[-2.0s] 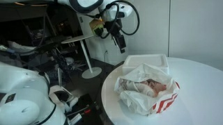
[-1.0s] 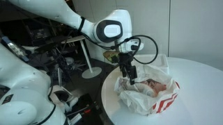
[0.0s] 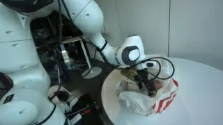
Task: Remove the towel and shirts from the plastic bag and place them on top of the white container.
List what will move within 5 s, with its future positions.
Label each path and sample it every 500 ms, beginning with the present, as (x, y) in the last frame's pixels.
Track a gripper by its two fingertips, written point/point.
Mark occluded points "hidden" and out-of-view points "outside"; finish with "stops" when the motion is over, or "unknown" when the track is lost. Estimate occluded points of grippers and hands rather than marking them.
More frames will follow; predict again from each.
white towel: (140, 89) (140, 90) (138, 89) (140, 82) (140, 68) (138, 39) (144, 34) (143, 48) (140, 56) (142, 60) (143, 61)
gripper: (152, 95)/(142, 89) (149, 96)/(145, 93) (143, 94)/(142, 93) (144, 84)/(143, 83) (144, 59)/(144, 58) (136, 24)/(136, 24) (144, 19)/(143, 19) (145, 38)/(144, 38) (142, 46)/(140, 46) (143, 44)/(136, 42) (150, 48)/(140, 44)

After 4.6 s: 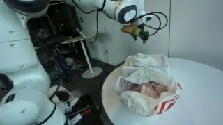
pale pink shirt: (150, 90) (150, 90) (150, 90) (150, 90) (149, 90) (150, 90) (152, 91) (152, 92) (152, 81) (149, 62) (144, 45)
gripper: (145, 43)/(136, 40) (147, 53)/(139, 48) (135, 79)/(130, 72) (149, 96)/(141, 89) (151, 94)/(144, 87) (153, 101)/(146, 92) (152, 99)/(149, 95) (148, 98)/(147, 96) (141, 90)/(140, 88) (144, 65)/(144, 64) (135, 40)/(135, 40)

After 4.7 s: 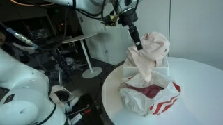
pale pink shirt: (148, 53) (139, 38) (145, 45) (152, 52) (153, 55) stops
gripper: (141, 50)/(141, 49) (134, 36)/(133, 35) (143, 39)/(141, 39) (151, 50)/(149, 48) (160, 43)/(152, 38) (161, 49)/(153, 42) (136, 73)/(133, 65) (140, 95)/(138, 86) (144, 100)/(139, 92) (144, 93)/(138, 88) (146, 91)/(140, 87)

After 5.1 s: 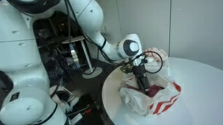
magenta shirt: (148, 92) (144, 91) (142, 91) (142, 92) (143, 93) (143, 94) (144, 95) (145, 89) (145, 68) (144, 34) (145, 8)
dark navy shirt: hidden hidden hidden hidden hidden hidden (144, 103) (140, 98) (140, 87) (142, 66) (147, 45)
white and red plastic bag: (150, 93) (148, 93) (146, 93) (147, 93) (148, 95) (147, 97) (147, 99) (146, 101) (145, 102) (144, 103) (146, 97)
gripper: (147, 94)/(141, 90) (150, 98)/(144, 92) (144, 91)/(139, 83) (148, 98)/(142, 90) (149, 98)/(145, 92) (145, 96)/(145, 95) (143, 93)/(143, 92) (138, 83)/(138, 83) (137, 56)/(137, 56) (132, 20)/(132, 20) outside

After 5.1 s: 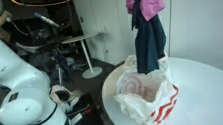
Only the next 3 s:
magenta shirt: (146, 2) (140, 2) (143, 22) (146, 44) (144, 55) stops
dark navy shirt: (149, 40) (143, 32) (143, 45) (144, 53) (146, 57) stops
white and red plastic bag: (146, 95) (145, 100) stops
gripper: outside outside (140, 14)/(139, 14) (143, 39)/(142, 39) (138, 54)/(137, 54) (138, 56)/(135, 56) (137, 47)/(129, 46)

